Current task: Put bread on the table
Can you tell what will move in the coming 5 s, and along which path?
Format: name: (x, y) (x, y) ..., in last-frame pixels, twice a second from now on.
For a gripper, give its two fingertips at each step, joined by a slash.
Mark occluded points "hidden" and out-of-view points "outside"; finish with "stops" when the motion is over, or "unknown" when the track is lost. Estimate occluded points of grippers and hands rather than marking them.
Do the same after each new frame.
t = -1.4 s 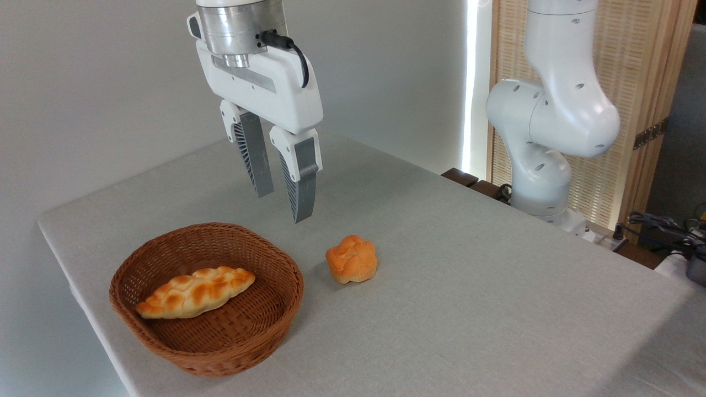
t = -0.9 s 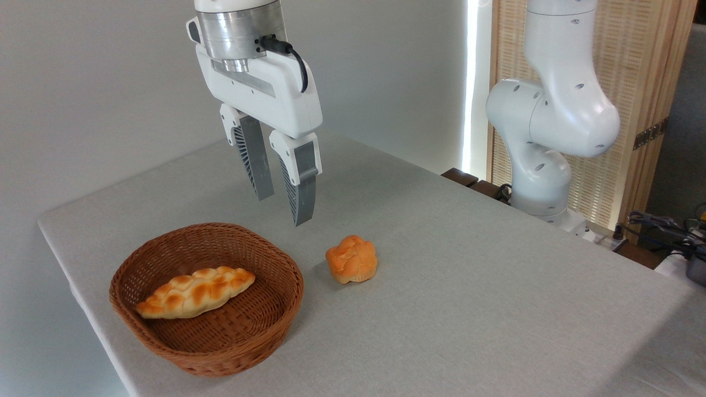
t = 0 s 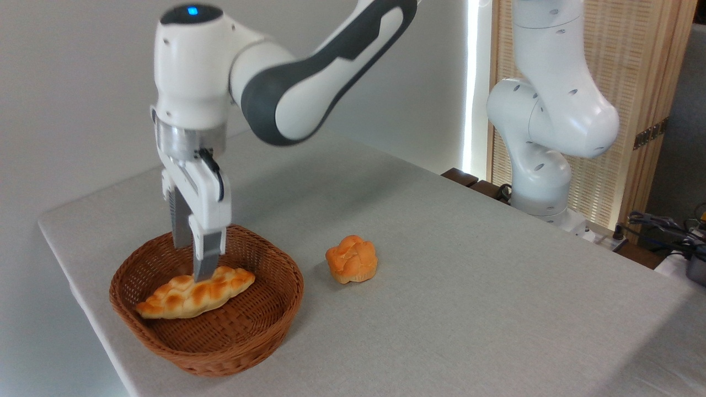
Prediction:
long braided bread loaf: (195, 293) (195, 293) (196, 294) (238, 254) (281, 213) (305, 218) (324, 235) stops
robot gripper: (183, 247)/(203, 280) (197, 269)/(213, 300) (203, 285)/(214, 310) (244, 241)/(255, 263) (284, 197)/(296, 217) (297, 193)/(312, 214) (303, 198)/(321, 223) (266, 171)/(296, 196) (262, 173)/(295, 199) stops

